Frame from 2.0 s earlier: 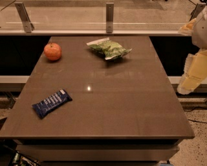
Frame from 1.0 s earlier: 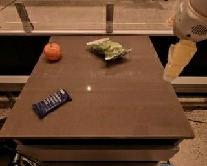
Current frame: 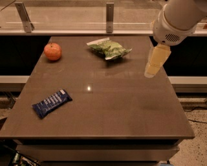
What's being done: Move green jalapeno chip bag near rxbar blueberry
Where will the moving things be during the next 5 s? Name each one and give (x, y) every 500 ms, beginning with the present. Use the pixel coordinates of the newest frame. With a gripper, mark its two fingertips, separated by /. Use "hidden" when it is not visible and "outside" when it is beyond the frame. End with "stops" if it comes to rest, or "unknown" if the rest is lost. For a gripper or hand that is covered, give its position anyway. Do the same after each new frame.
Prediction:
robot gripper with yellow fingers: (148, 75)/(151, 25) (139, 71)/(143, 24) (132, 68)/(136, 23) (127, 68)/(131, 25) (121, 69)/(125, 29) (116, 69)/(121, 32) (114, 70)/(118, 32) (116, 70)/(117, 33) (115, 67)/(114, 38) (114, 62)/(114, 41) (114, 59)/(114, 43)

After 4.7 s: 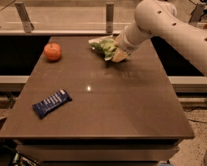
green jalapeno chip bag: (109, 48) (109, 48) (108, 47) (107, 47) (106, 47) (105, 47) (104, 48) (105, 55) (105, 63) (105, 71) (106, 81)
robot gripper with yellow fingers: (113, 61)/(114, 43) (114, 57)/(114, 44) (114, 55)/(113, 42) (113, 52)/(112, 40) (113, 52)/(112, 39) (113, 53)/(112, 40) (114, 54)/(112, 40) (114, 64)/(113, 48) (113, 75)/(114, 57) (113, 85)/(115, 67) (113, 95)/(115, 77)

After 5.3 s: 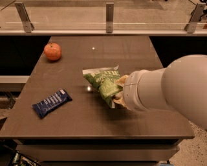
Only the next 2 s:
green jalapeno chip bag: (106, 86) (103, 90) (98, 91) (95, 91) (95, 91)
robot gripper with yellow fingers: (114, 101)/(115, 83) (111, 103)/(113, 86) (107, 104)/(107, 86) (104, 104)/(104, 86) (103, 105)/(103, 87)

